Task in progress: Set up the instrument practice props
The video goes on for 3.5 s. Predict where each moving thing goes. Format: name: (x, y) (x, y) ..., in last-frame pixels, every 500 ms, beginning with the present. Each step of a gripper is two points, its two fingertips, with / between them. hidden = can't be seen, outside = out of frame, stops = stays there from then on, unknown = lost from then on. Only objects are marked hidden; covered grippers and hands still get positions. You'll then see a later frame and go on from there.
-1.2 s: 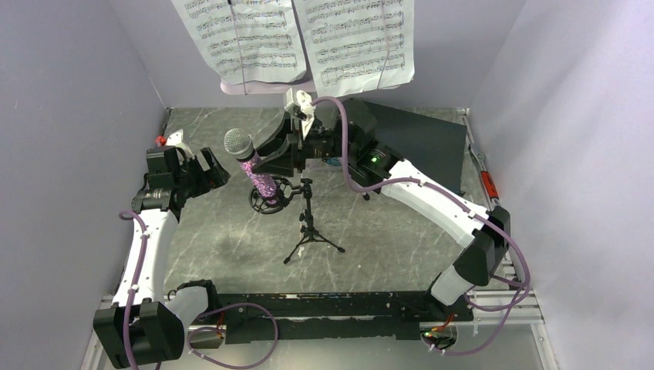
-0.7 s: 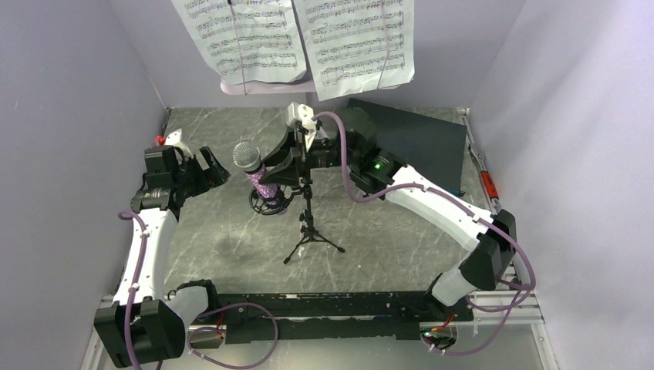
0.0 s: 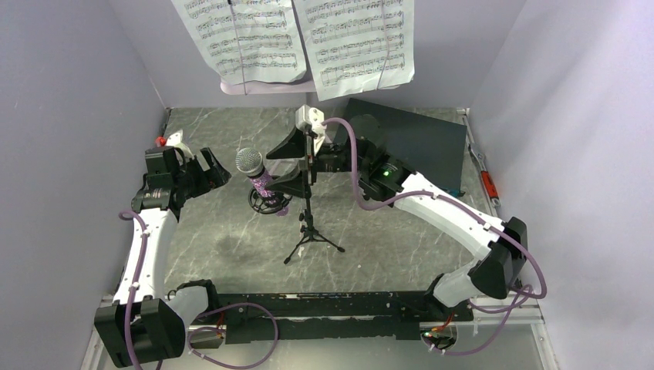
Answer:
robot's left gripper: (204, 185)/(229, 175) (205, 183)/(229, 173) (205, 177)/(228, 166) (204, 176)/(227, 164) (194, 199)/(216, 184) (196, 194)/(222, 187) (204, 181)/(230, 179) (205, 184)/(231, 182)
robot's right gripper: (264, 186)/(266, 157) (276, 184)/(287, 153) (316, 159)/(340, 144) (371, 164)/(400, 163) (427, 176)/(455, 188) (425, 185)/(454, 194) (423, 177)/(452, 185) (423, 178)/(451, 186)

